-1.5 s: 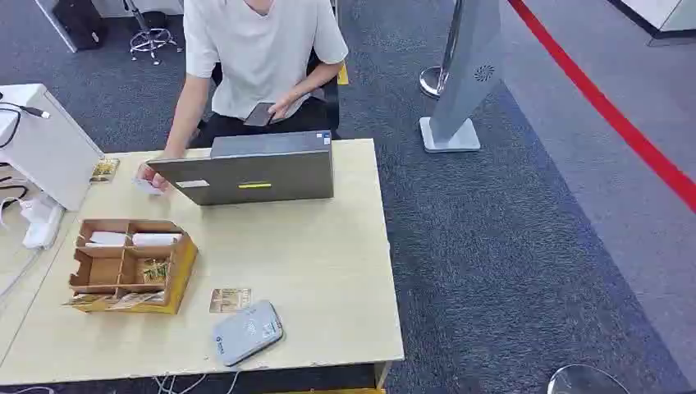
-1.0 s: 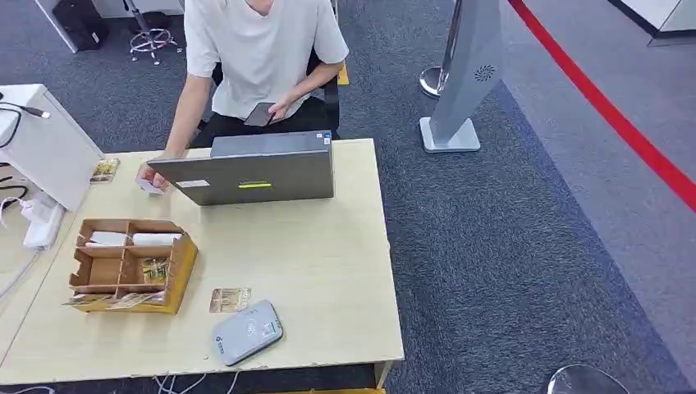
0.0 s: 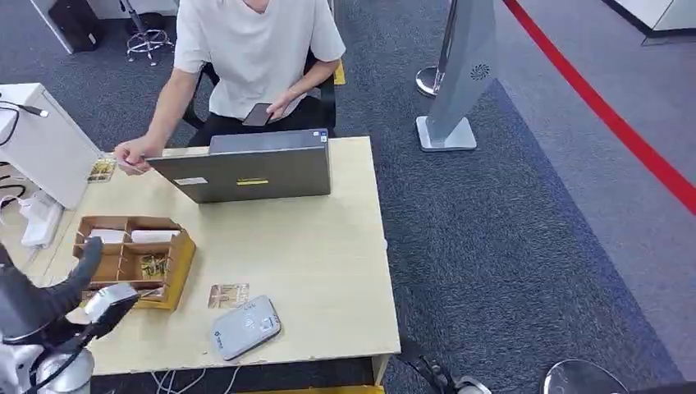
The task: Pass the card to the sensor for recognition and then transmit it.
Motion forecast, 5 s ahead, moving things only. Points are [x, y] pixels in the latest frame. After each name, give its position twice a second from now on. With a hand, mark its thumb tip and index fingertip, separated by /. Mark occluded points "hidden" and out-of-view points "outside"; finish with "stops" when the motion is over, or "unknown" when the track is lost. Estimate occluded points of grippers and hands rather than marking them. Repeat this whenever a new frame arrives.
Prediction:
white ID card: [129, 167] [153, 181] [176, 196] [174, 210] [207, 243] [216, 274] [219, 284] [227, 291] [223, 301] [220, 308] [221, 312]
left robot hand: [96, 238]/[2, 246] [133, 226]/[81, 223] [170, 215]/[160, 200] [183, 214]/[181, 204] [221, 246]/[219, 234] [221, 274]/[224, 262] [221, 281]/[225, 271] [231, 289]/[238, 276] [227, 302]/[235, 289] [224, 309]/[232, 296] [225, 317]/[234, 305]
right robot hand: [405, 366]/[399, 342] [403, 367]/[398, 344] [401, 368]/[396, 346] [402, 370]/[396, 350] [408, 374]/[400, 354] [415, 374]/[406, 352] [417, 374]/[410, 352] [421, 375]/[413, 353] stops
human hand on the left: [129, 161]/[117, 160] [152, 174]/[141, 173] [175, 187]/[164, 187] [164, 161]/[149, 176] [156, 167]/[145, 172] [158, 173]/[149, 177] stops

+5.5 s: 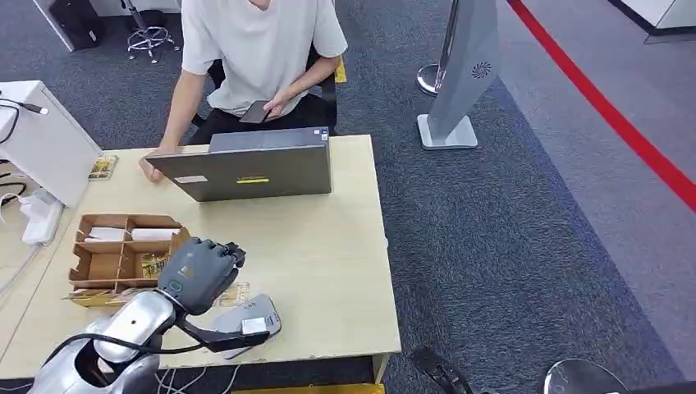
white ID card: hidden [206, 192] [173, 142] [170, 130] hidden [155, 194] stops
dark smartphone: [257, 112] [258, 113] [256, 112] [254, 111] [254, 111] [253, 109] [251, 108] [248, 111] [222, 114] stops
left robot hand: [235, 272]/[241, 260] [208, 200]/[210, 188] [173, 155]/[178, 135] [181, 169]/[186, 120] [196, 220]/[204, 152] [179, 278]/[196, 212] [158, 309]/[174, 244] [148, 310]/[154, 247] [142, 314]/[141, 250] [136, 318]/[134, 253] [130, 323]/[127, 257]
right robot hand: [422, 373]/[414, 352] [419, 375]/[410, 355] [406, 370]/[399, 349] [405, 369]/[399, 347] [412, 374]/[405, 353] [428, 382]/[421, 362] [440, 390]/[435, 372] [444, 389]/[439, 371] stops
human hand on the left: [159, 174]/[150, 178] [187, 134]/[149, 132] [180, 139]/[158, 131] [175, 135]/[149, 131] [168, 169]/[153, 173] [157, 182]/[145, 190] [154, 190]/[146, 199] [178, 142]/[171, 149] [184, 134]/[177, 140] stops
human hand on the right: [264, 108]/[268, 116] [266, 108]/[268, 118] [264, 105]/[266, 116] [262, 104]/[265, 115] [262, 104]/[265, 115] [260, 104]/[264, 115] [260, 103]/[262, 114] [256, 108]/[259, 118] [230, 112]/[233, 121] [224, 113]/[227, 123] [225, 115]/[228, 124]

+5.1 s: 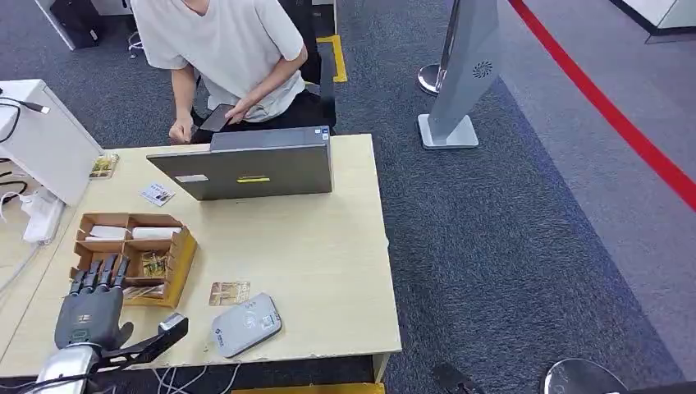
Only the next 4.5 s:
yellow cardboard divider box: [133, 261] [133, 261] [133, 261] [133, 261] [134, 255] [135, 249] stops
thin gold card: [89, 294] [89, 294] [89, 294] [89, 294] hidden hidden hidden [139, 123] hidden hidden
dark smartphone: [219, 118] [219, 119] [219, 119] [219, 119] [223, 115] [227, 112] [238, 111] [250, 111] stops
left robot hand: [129, 324]/[126, 258] [139, 320]/[136, 257] [139, 317]/[135, 254] [139, 310]/[135, 258] [139, 289]/[135, 249] [139, 268]/[136, 241] [139, 204]/[135, 182] [136, 133]/[128, 104] [118, 145]/[103, 85] [108, 152]/[88, 73]
right robot hand: [444, 386]/[437, 367] [440, 386]/[434, 367] [442, 385]/[435, 366] [439, 385]/[433, 366] [437, 383]/[430, 363] [434, 380]/[426, 359] [427, 376]/[420, 356] [419, 373]/[413, 352] [416, 372]/[409, 351] [414, 371]/[407, 350]
human hand on the left: [187, 135]/[181, 140] [187, 135]/[181, 140] [187, 135]/[181, 140] [187, 135]/[181, 140] [183, 131]/[178, 137] [179, 128]/[175, 134] [159, 122]/[148, 125] [129, 116]/[107, 116] [97, 120]/[77, 122] [78, 122]/[59, 125]
human hand on the right: [225, 115]/[228, 124] [225, 116]/[228, 124] [225, 116]/[228, 124] [225, 116]/[228, 124] [229, 113]/[232, 121] [233, 109]/[237, 119] [245, 107]/[247, 116] [258, 106]/[260, 115] stops

